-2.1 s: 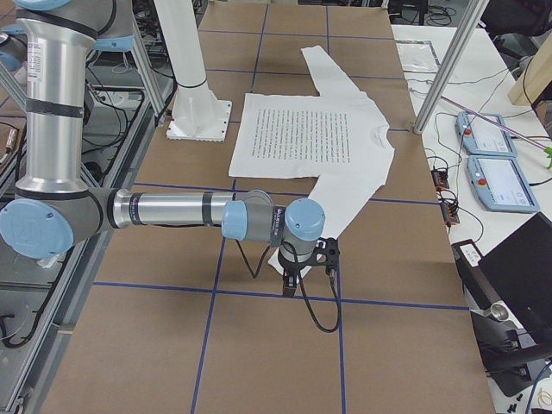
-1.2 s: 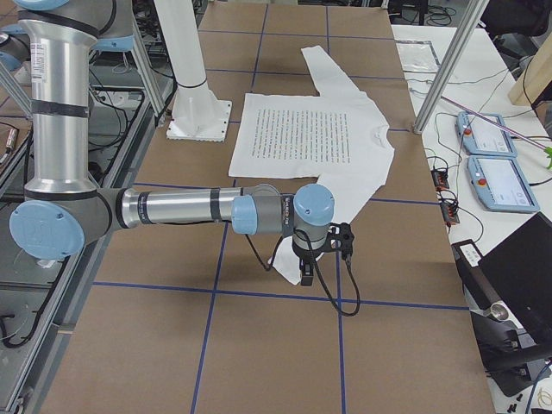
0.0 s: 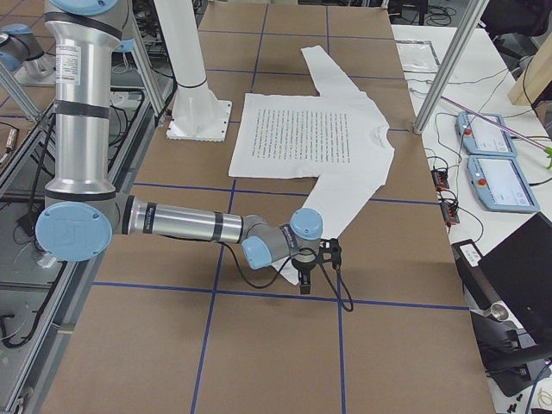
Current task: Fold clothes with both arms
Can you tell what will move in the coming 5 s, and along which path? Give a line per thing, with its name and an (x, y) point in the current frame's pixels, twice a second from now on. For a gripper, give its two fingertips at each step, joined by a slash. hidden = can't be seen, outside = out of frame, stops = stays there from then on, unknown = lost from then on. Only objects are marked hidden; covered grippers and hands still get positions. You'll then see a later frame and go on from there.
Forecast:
white long-sleeved shirt with printed text: (321, 144) (321, 144) (321, 144) (321, 143) (321, 143) (321, 140) (321, 137) (320, 134) (317, 130) stops
robot's right gripper: (301, 264)/(304, 289) (292, 265)/(295, 290) (290, 267)/(292, 287) (291, 269)/(292, 283) (296, 266)/(296, 267) (308, 233)/(308, 234) (341, 162)/(341, 163) (349, 100)/(349, 100) (335, 70)/(336, 71) (331, 83)/(332, 83) (337, 78)/(338, 82)

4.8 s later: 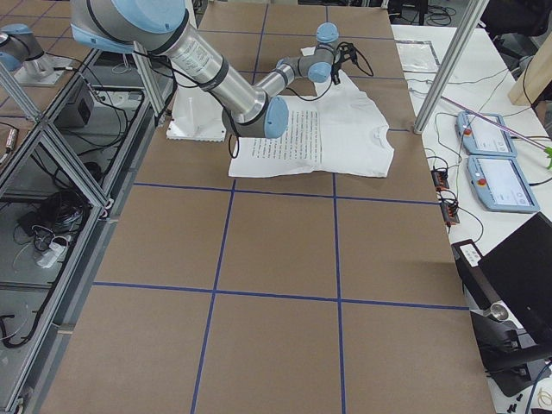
robot's left gripper: outside outside (330, 0)/(327, 7) (319, 20)/(320, 26) (312, 37)/(314, 43) (312, 42)/(314, 49) (311, 45)/(312, 53) (310, 45)/(311, 52) stops
robot's right gripper: (335, 83)/(336, 84) (337, 71)/(341, 83) (337, 81)/(341, 96) (341, 103)/(345, 117) (345, 137)/(352, 154) (341, 147)/(348, 165) (342, 144)/(347, 163) (342, 143)/(347, 163) (342, 143)/(347, 163) (341, 144)/(347, 164) (340, 149)/(345, 168)

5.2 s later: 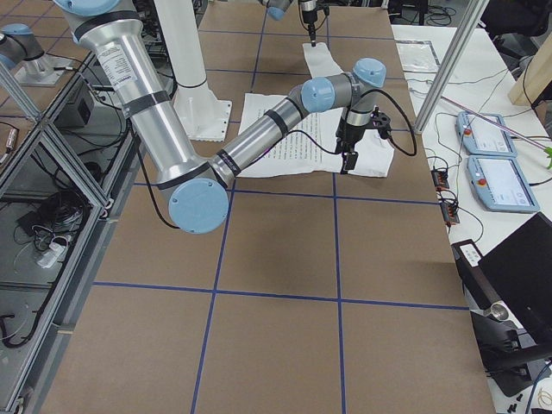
robot's left gripper: (313, 47)/(313, 47) (328, 56)/(328, 56) (343, 71)/(343, 71) (345, 71)/(346, 71) (329, 90)/(329, 90) (332, 112)/(333, 113) (321, 127)/(321, 128) (313, 133)/(313, 134) (312, 133)/(314, 134) (315, 125)/(319, 128) (306, 100)/(308, 104)
robot's right gripper: (337, 154)/(343, 174) (330, 172)/(335, 193) (329, 179)/(334, 200) (329, 180)/(333, 201) (329, 181)/(333, 201) (329, 180)/(333, 201) (331, 183)/(335, 204) (331, 185)/(335, 205) (334, 179)/(337, 200) (332, 173)/(335, 194) (309, 167)/(309, 187)

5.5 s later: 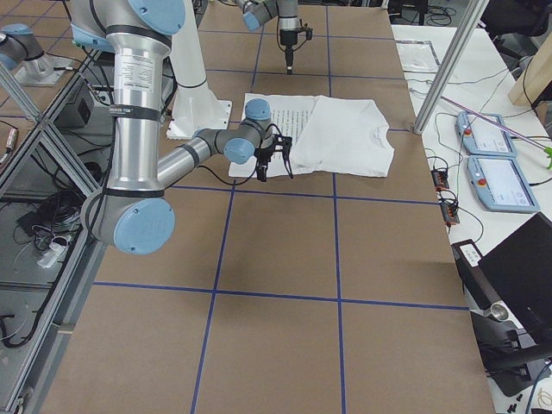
robot's left gripper: (289, 70)/(289, 75) (282, 64)/(281, 69) (280, 64)/(280, 70) (280, 63)/(279, 69) (279, 64)/(279, 70) (279, 64)/(278, 70) (272, 69)/(272, 75) (249, 81)/(249, 89) (247, 85)/(247, 94) (248, 90)/(249, 99) (248, 91)/(249, 100)
robot's right gripper: (267, 162)/(263, 181) (243, 162)/(239, 179) (234, 166)/(231, 182) (234, 167)/(230, 182) (233, 170)/(231, 180) (232, 173)/(232, 174) (235, 167)/(235, 167) (237, 163)/(237, 164) (239, 162)/(239, 163) stops

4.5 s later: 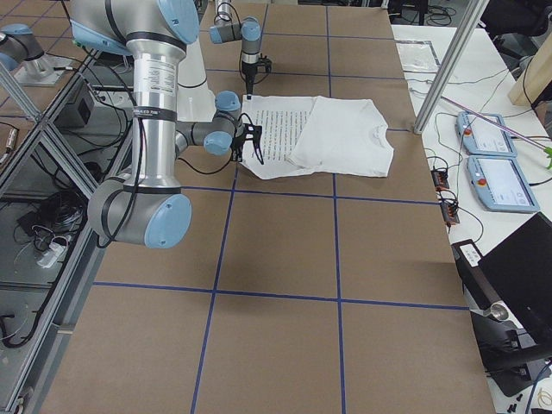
white long-sleeved shirt with printed text: (317, 136) (317, 137) (317, 137) (317, 137) (317, 137) (315, 136) (309, 132) (298, 128) (290, 127) (300, 129) (306, 129)
robot's left gripper: (248, 90)/(249, 99) (248, 91)/(249, 100) (246, 93)/(247, 101) (245, 95)/(246, 102) (245, 99)/(245, 101) (248, 96)/(248, 97) (245, 80)/(246, 81) (229, 66)/(229, 66) (228, 61)/(228, 62) (267, 58)/(267, 58) (298, 60)/(298, 61)
robot's right gripper: (240, 160)/(240, 161) (241, 159)/(241, 160) (242, 159)/(242, 160) (243, 159)/(243, 160) (244, 160)/(244, 160) (245, 157)/(245, 158) (236, 146)/(236, 146) (212, 129)/(212, 130) (221, 124)/(221, 124) (264, 128)/(264, 129) (308, 133)/(307, 134)

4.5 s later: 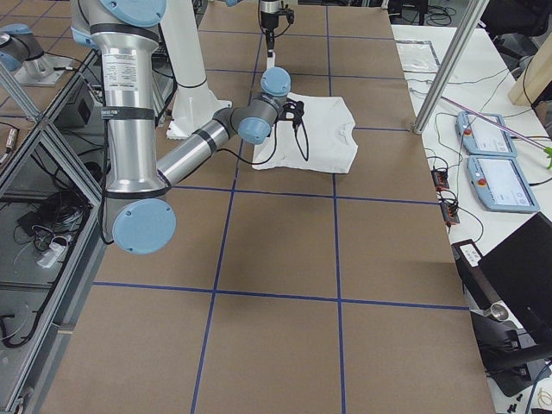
white long-sleeved shirt with printed text: (301, 129) (306, 129) (311, 129) (316, 129) stops
robot's left gripper: (270, 57)/(270, 58) (299, 61)/(299, 61) (317, 71)/(317, 71) (332, 77)/(332, 77) (340, 83)/(340, 83) (340, 86)/(340, 86) (339, 82)/(342, 87) (342, 76)/(348, 83) stops
robot's right gripper: (268, 128)/(268, 129) (311, 133)/(311, 134) (335, 135)/(335, 136) (343, 141)/(343, 141) (341, 147)/(341, 148) (339, 149)/(339, 149) (346, 141)/(343, 153) (338, 134)/(332, 153) (301, 143)/(296, 160) (290, 153)/(285, 169) (287, 157)/(283, 169)

